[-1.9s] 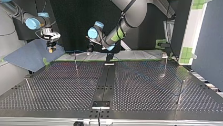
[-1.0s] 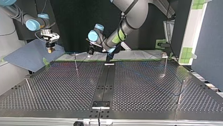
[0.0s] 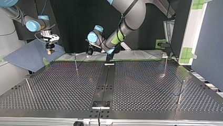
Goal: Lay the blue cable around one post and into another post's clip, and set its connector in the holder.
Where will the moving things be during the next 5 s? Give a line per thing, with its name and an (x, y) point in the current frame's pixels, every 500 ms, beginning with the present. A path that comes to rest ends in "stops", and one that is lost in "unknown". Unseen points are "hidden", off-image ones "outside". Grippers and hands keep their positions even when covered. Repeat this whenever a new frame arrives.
dark gray cable connector: (52, 51) (52, 52) (52, 53) (53, 55) (51, 58) (49, 62) (50, 63) (51, 64) (53, 65) (54, 64) (55, 64)
robot's left gripper: (88, 57) (88, 59) (88, 61) (89, 62) (90, 64) (92, 65) (93, 66) (94, 67) (95, 66) (95, 66) (92, 61)
robot's right gripper: (51, 52) (51, 52) (54, 53) (53, 55) (51, 58) (49, 62) (48, 64) (51, 64) (53, 65) (52, 66) (56, 64)

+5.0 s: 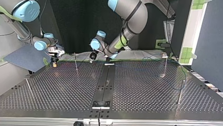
blue cable: (131, 69) (130, 67) (130, 65) (129, 64) (129, 63) (129, 63) (129, 63) (129, 63) (129, 63) (129, 64) (129, 66)
dark gray cable connector: (55, 64) (56, 63) (57, 63) (58, 62) (59, 63) (60, 63) (60, 63) (60, 63) (59, 63) (58, 65) (58, 68)
robot's left gripper: (92, 61) (86, 56) (83, 52) (79, 49) (75, 49) (79, 49) (82, 50) (83, 51) (80, 49) (80, 51) (85, 50)
robot's right gripper: (56, 64) (57, 63) (58, 62) (59, 62) (59, 63) (60, 63) (60, 63) (60, 63) (60, 63) (59, 65) (58, 67)

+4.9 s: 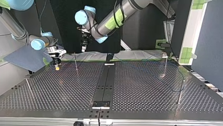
blue cable: (129, 65) (129, 68) (129, 69) (128, 70) (128, 70) (128, 70) (128, 70) (128, 70) (127, 70) (126, 69) (124, 69)
dark gray cable connector: (58, 67) (57, 69) (55, 72) (54, 72) (54, 72) (55, 72) (56, 72) (56, 72) (52, 73) (50, 74) (48, 74)
robot's left gripper: (84, 50) (90, 53) (98, 60) (109, 68) (123, 70) (128, 65) (128, 58) (131, 51) (134, 42) (137, 34) (140, 25)
robot's right gripper: (59, 67) (57, 69) (55, 72) (54, 72) (54, 73) (56, 72) (56, 72) (56, 72) (52, 74) (51, 74) (50, 74)

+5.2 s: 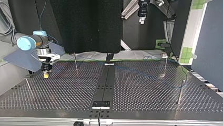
blue cable: (124, 69) (116, 61) (108, 53) (99, 46) (98, 45) (98, 53) (96, 48) stops
dark gray cable connector: (48, 74) (44, 73) (40, 73) (36, 73) (33, 72) (31, 73) (29, 72) (29, 72) (30, 72) (30, 73) (29, 74)
robot's right gripper: (48, 74) (44, 73) (41, 74) (37, 73) (33, 72) (31, 72) (28, 72) (27, 72) (28, 73) stops

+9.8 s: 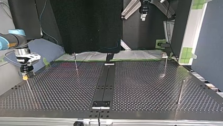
robot's left gripper: (143, 19) (143, 19) (143, 19) (143, 19) (142, 19) (136, 24) (135, 20) (136, 29) (138, 35) (137, 36) (132, 43)
robot's right gripper: (28, 76) (27, 75) (24, 75) (22, 72) (15, 69) (30, 65) (47, 59) (59, 50) (66, 45) (64, 44) (68, 43)

